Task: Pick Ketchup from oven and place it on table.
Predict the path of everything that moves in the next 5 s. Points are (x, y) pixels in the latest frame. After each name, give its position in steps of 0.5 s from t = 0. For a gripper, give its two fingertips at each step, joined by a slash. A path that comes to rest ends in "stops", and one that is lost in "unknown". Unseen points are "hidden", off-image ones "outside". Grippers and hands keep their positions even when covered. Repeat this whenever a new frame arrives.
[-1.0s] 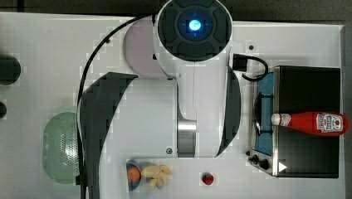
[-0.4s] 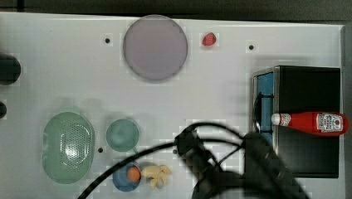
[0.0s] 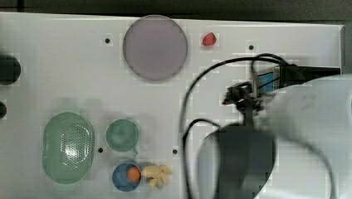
red ketchup bottle: hidden (313, 123) (313, 123) (313, 123) hidden hidden hidden hidden hidden (183, 115) hidden
gripper: (245, 141)/(227, 105) (306, 135)/(301, 100) (329, 135)/(328, 105) (327, 132)/(330, 104) (319, 131)/(321, 108) (313, 117)/(313, 95) (264, 87)/(256, 64) (170, 96)/(156, 80) (187, 118)/(176, 104) (194, 118)/(184, 104) (196, 121)/(183, 103)

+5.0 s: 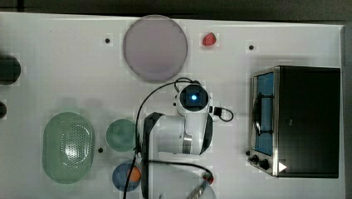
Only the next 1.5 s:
gripper: (196, 125)/(183, 106) (207, 82)/(191, 56) (198, 90)/(179, 64) (206, 95)/(182, 62)

